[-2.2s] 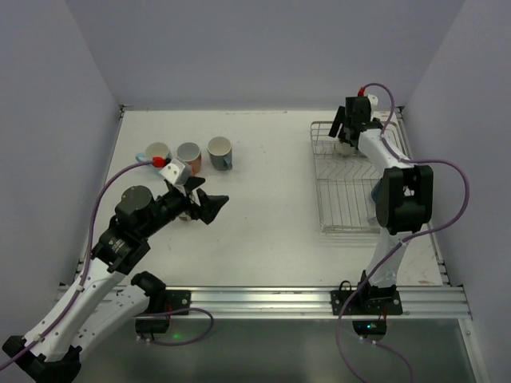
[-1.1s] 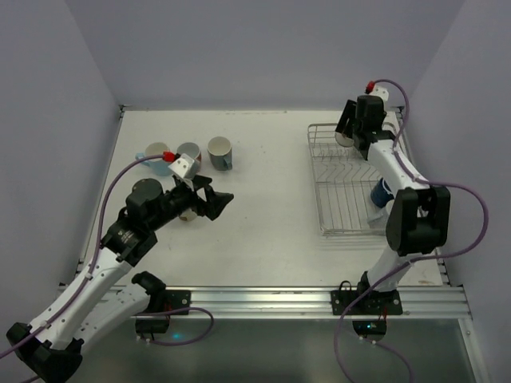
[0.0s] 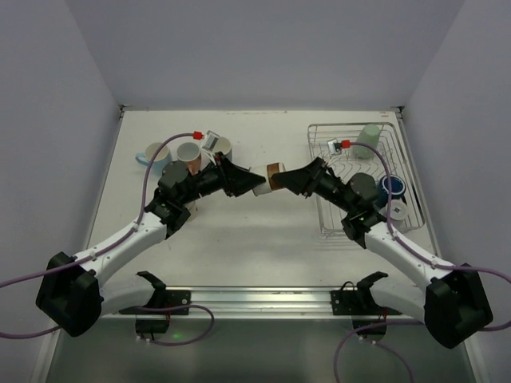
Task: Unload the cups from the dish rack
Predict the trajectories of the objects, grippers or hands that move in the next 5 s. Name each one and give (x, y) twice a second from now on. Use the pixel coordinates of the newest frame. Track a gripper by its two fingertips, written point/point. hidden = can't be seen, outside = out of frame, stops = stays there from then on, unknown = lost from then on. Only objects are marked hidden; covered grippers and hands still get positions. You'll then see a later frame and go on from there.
cream cup with brown band: (267, 179) (239, 176) (189, 175) hidden hidden (180, 196) (180, 196) hidden (180, 196) stops
robot's left gripper: (261, 175)/(265, 178) (250, 170)/(250, 170) (191, 186)/(191, 186) (187, 193)/(187, 193) (188, 192)/(188, 192) (187, 194)/(193, 196) (182, 173)/(211, 179) (215, 180)/(236, 197) (224, 195)/(242, 217) stops
robot's right gripper: (273, 176)/(277, 177) (268, 181)/(272, 183) (272, 195)/(286, 195) (276, 196)/(292, 196) (276, 197)/(292, 197) (274, 197)/(291, 198) (283, 191)/(302, 193) (363, 176)/(386, 193) (386, 191)/(409, 211) (384, 200)/(404, 217) (384, 202)/(400, 216)

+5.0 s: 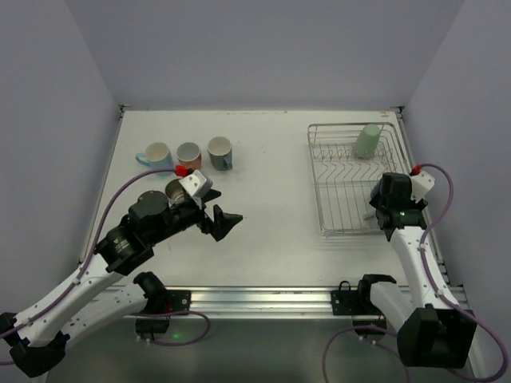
pale grey-blue footed mug: (388, 208) (365, 193) (327, 184) (301, 195) (284, 185) (268, 169) (257, 165) (252, 162) stops
robot's left gripper: (222, 194)/(242, 216) (232, 198)/(251, 217) (266, 192)/(282, 203) (289, 187)/(298, 192) (292, 191)/(293, 192) (267, 160)/(269, 161) (264, 169)/(266, 170) (256, 165)/(260, 167) (251, 149)/(273, 159) (236, 161)/(258, 179) (217, 183)/(240, 203)
robot's right gripper: (384, 201)/(400, 215) (374, 185)/(390, 198) (336, 175)/(345, 180) (311, 189)/(315, 188) (300, 190)/(301, 189) (301, 184)/(313, 186) (303, 189)/(317, 190) (303, 190)/(318, 191) (320, 175)/(341, 183) (379, 172)/(402, 191) (389, 170)/(412, 188)

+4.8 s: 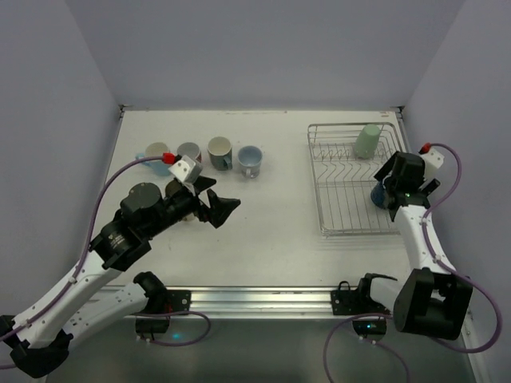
dark blue mug: (387, 192) (384, 192) (374, 192) (371, 192) (370, 193) (359, 187) (337, 172) (308, 177) (290, 181) (243, 186) (236, 196)
robot's left gripper: (217, 181)/(240, 200) (220, 193)/(241, 212) (219, 192)/(240, 211) (220, 193)/(242, 211) (222, 192)/(244, 210) (238, 192)/(257, 207) (275, 190)/(287, 200) (294, 183)/(301, 193) (294, 187)/(294, 188) (252, 191)/(253, 192) (239, 208)/(240, 209)
robot's right gripper: (389, 174)/(411, 193) (380, 173)/(403, 188) (366, 177)/(390, 188) (362, 177)/(388, 186) (359, 182)/(384, 190) (356, 175)/(379, 186) (336, 163)/(354, 173) (308, 171)/(314, 174) (293, 175)/(294, 177) (298, 166)/(310, 171) (304, 172)/(323, 175)

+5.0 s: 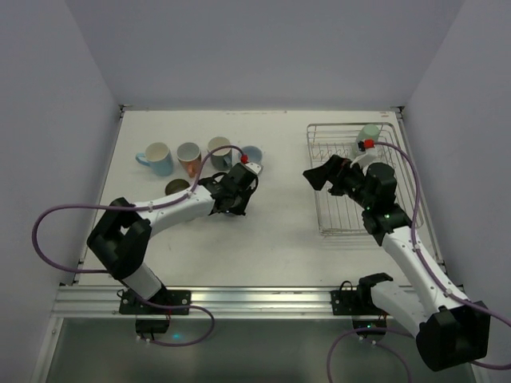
light green tumbler: (366, 141) (366, 141) (366, 141) (367, 141) (367, 139) (350, 130) (294, 179) (280, 175) (270, 164) hidden hidden
robot's left gripper: (239, 207)/(241, 208) (233, 193)/(252, 202) (227, 173)/(251, 190) (229, 183)/(252, 201) (229, 183)/(252, 200) (250, 175)/(269, 191) (268, 178)/(282, 188) (279, 184)/(279, 184) (275, 170)/(275, 170) (276, 192)/(276, 192) (274, 195)/(276, 197)
robot's right gripper: (306, 172)/(325, 175) (339, 151)/(364, 161) (351, 132)/(376, 140) (358, 128)/(379, 133) (363, 128)/(381, 131) (349, 126)/(364, 132) (302, 173)/(307, 173) (290, 174)/(292, 174) (306, 168)/(324, 173) (321, 171)/(344, 176) (327, 171)/(349, 174)

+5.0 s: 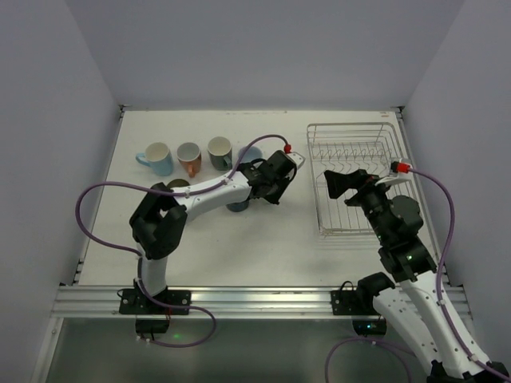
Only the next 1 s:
robot's left gripper: (274, 195)/(277, 197) (267, 183)/(287, 196) (222, 145)/(252, 161)
robot's right gripper: (327, 171)/(349, 174) (329, 171)/(352, 175) (359, 168)/(383, 173)

